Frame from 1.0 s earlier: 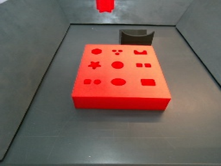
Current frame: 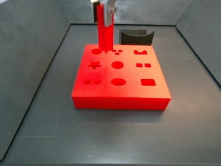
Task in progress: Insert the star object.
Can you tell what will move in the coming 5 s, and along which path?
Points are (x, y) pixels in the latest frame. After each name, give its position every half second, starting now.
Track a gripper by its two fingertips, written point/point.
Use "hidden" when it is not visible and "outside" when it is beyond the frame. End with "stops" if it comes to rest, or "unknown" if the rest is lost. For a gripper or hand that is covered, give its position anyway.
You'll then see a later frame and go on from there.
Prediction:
red star peg: (105, 28) (103, 37) (99, 45) (93, 41) (91, 40) (92, 44) (94, 47) (93, 48) (91, 47) (92, 48) (92, 51)
gripper: (109, 25)/(95, 22) (106, 38)/(96, 33) (99, 46)/(90, 39) (95, 40)/(86, 36) (93, 39)/(83, 35) (93, 43)/(83, 38) (95, 48)/(85, 43) (93, 48)/(84, 44) (93, 47)/(83, 42) (94, 47)/(84, 42) (95, 51)/(85, 46)

